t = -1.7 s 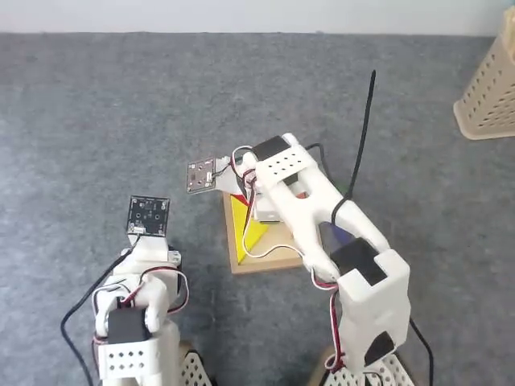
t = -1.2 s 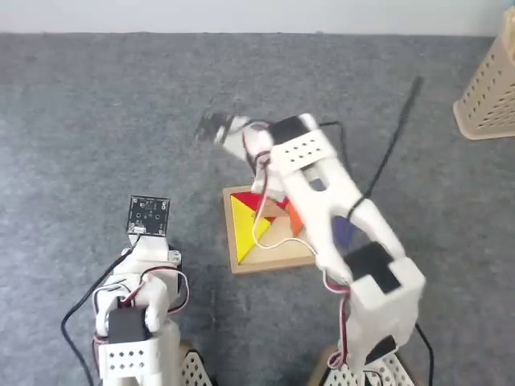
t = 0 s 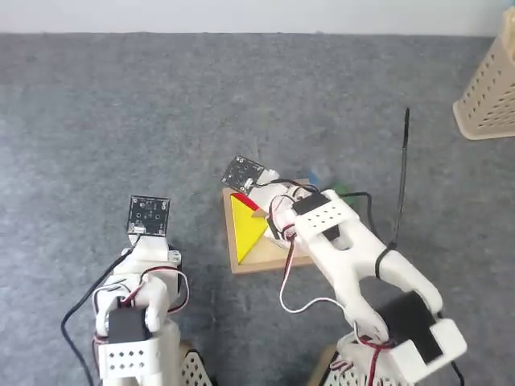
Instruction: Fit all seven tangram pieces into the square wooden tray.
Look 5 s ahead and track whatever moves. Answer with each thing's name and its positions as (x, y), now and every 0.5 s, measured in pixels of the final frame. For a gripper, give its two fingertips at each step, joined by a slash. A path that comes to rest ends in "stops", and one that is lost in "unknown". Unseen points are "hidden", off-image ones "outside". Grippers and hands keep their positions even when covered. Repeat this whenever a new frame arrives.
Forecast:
small brown triangle: (270, 210) (270, 210) (270, 210) (270, 210) hidden hidden hidden hidden hidden hidden (291, 218)
right gripper: (281, 230)/(286, 223) (280, 221)/(285, 214) (281, 214)/(286, 208) (283, 210)/(288, 204) (270, 211)/(275, 206) (268, 215)/(273, 210) (272, 217)/(276, 212) (279, 221)/(283, 216) (288, 229)/(292, 223) (299, 223)/(304, 217) (317, 212)/(325, 206)

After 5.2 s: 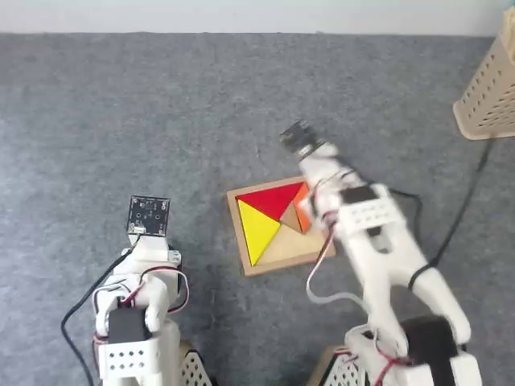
right gripper: (324, 207)/(333, 201) (326, 208)/(342, 197) (328, 208)/(351, 192) (329, 206)/(354, 191) (303, 221)/(325, 204) (283, 236)/(302, 217) (278, 243)/(296, 222) (277, 248)/(293, 225) (278, 250)/(293, 226) (278, 251)/(295, 226) (296, 234)/(316, 214)

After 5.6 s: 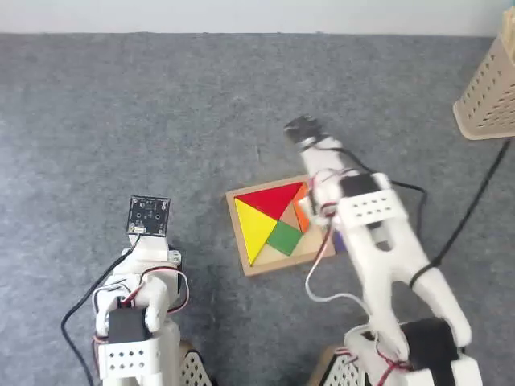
medium purple triangle: (343, 227) (343, 225) (346, 220) (351, 215) (355, 213) (350, 216) (330, 226) (309, 232) (287, 234) (299, 236) (301, 239)
right gripper: (318, 212)/(342, 199) (334, 220)/(358, 214) (338, 212)/(357, 209) (344, 207)/(360, 206) (349, 204)/(364, 205) (344, 207)/(358, 209) (324, 218)/(337, 218) (303, 225)/(315, 224) (284, 225)/(296, 228) (297, 227)/(309, 230) (300, 232)/(326, 230)

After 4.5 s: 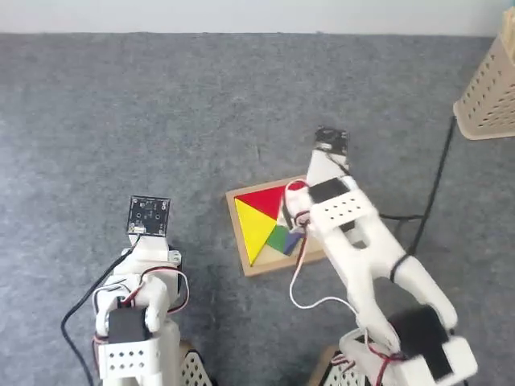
medium purple triangle: (299, 236) (301, 239) hidden (299, 236) (304, 238) (307, 240) (309, 241) stops
right gripper: (297, 227)/(309, 230) (300, 232)/(326, 230) (270, 246)/(290, 228) (287, 237)/(307, 224) (294, 238)/(313, 226) (298, 241)/(318, 229) (297, 234)/(318, 222) (304, 228)/(326, 217) (316, 230)/(335, 221) (319, 245)/(332, 239) (306, 240)/(315, 235)

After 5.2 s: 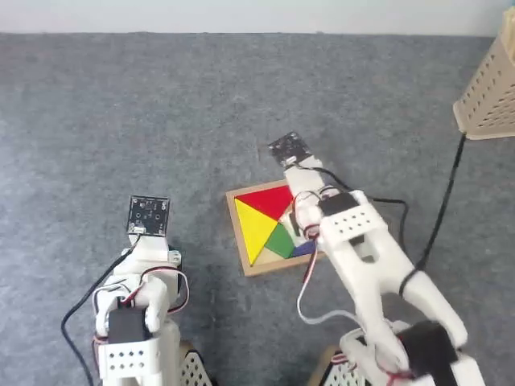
right gripper: (301, 237)/(308, 233) (291, 244)/(297, 239) (291, 243)/(297, 238) (308, 218)/(316, 213) (323, 186)/(335, 181) (343, 175)/(360, 171) (357, 166)/(377, 163) (329, 179)/(348, 171) (320, 193)/(337, 180) (321, 186)/(335, 177) (312, 196)/(324, 188)

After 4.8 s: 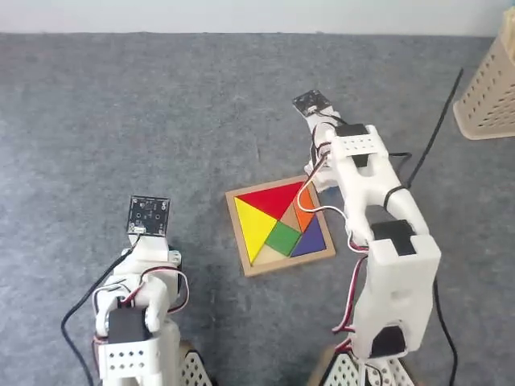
right gripper: (321, 183)/(334, 175) (299, 216)/(310, 206) (280, 247)/(287, 233) (273, 259)/(275, 243) (272, 258)/(273, 242) (272, 256)/(275, 240) (274, 248)/(279, 233) (276, 236)/(284, 223) (278, 224)/(288, 213) (276, 225)/(285, 216) (274, 226)/(281, 219)

